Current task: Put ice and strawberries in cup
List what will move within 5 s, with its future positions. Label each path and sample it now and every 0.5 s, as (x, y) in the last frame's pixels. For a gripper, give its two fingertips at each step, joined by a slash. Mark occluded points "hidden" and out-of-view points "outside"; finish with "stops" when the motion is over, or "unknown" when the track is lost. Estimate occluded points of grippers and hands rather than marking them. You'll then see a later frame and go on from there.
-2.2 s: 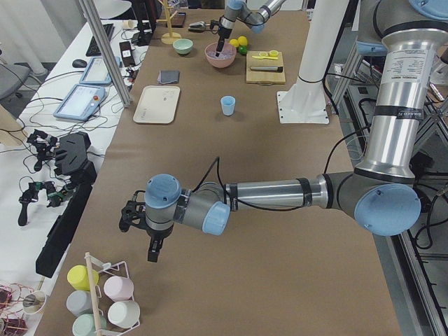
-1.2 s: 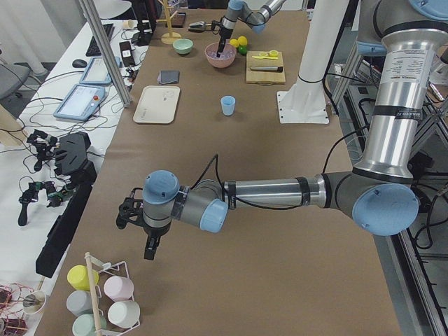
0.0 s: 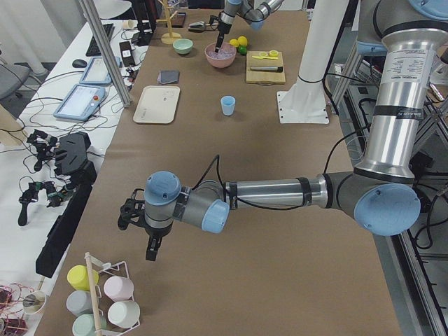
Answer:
clear ice cube: (214, 56) (214, 56) (213, 56) (213, 56) (213, 57) (210, 52) (207, 46) (200, 43) (204, 54) (209, 68) (220, 81)
right gripper: (215, 51)/(217, 52) (214, 54)/(216, 55) (213, 55)/(215, 57) (212, 56)/(214, 57) (211, 56)/(214, 57) (209, 51)/(211, 52) (207, 45)/(209, 46) (199, 41)/(201, 43) (203, 52)/(205, 54) (208, 66)/(210, 68) (218, 79)/(221, 82)

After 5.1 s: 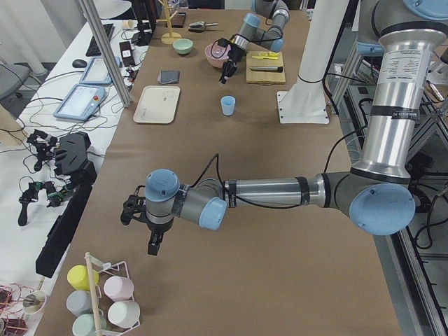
left gripper: (152, 255)/(154, 250) (152, 255)/(154, 250) (153, 256)/(155, 251) (153, 256)/(155, 251) (151, 244)/(153, 239) (151, 234)/(153, 229) (152, 224)/(154, 220) (157, 211)/(159, 207) (165, 193)/(169, 189) (174, 175)/(178, 172) (185, 182)/(190, 178)
right gripper: (220, 81)/(223, 84) (222, 84)/(227, 88) (223, 86)/(230, 91) (225, 89)/(233, 95) (216, 79)/(224, 84) (205, 64)/(212, 68) (192, 45)/(198, 50) (186, 31)/(191, 35) (192, 23)/(195, 26) (197, 16)/(199, 17) (199, 15)/(201, 16)

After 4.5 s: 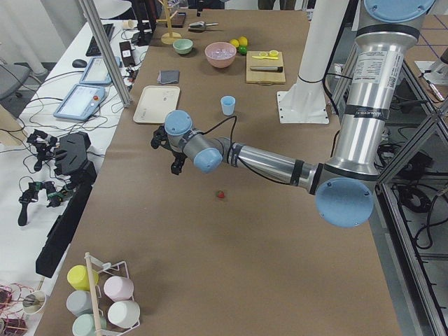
left gripper: (174, 174)/(178, 171) (186, 183)/(191, 178) (198, 191)/(204, 186) (210, 200)/(216, 194) (212, 201)/(218, 194) (214, 201)/(220, 194) (214, 198)/(220, 193) (203, 174)/(208, 170) (192, 149)/(197, 146) (192, 127)/(197, 124) (201, 115)/(206, 112)

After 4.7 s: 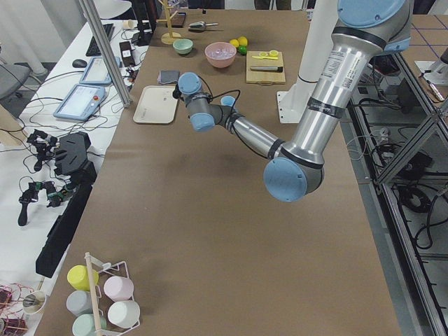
left gripper: (194, 120)/(198, 118) (205, 112)/(209, 110) (216, 104)/(221, 102) (222, 98)/(227, 96) (214, 99)/(218, 95) (201, 105)/(206, 99) (181, 121)/(186, 116) (161, 136)/(167, 133) (156, 176)/(162, 172) (154, 220)/(160, 216) (156, 232)/(161, 227)

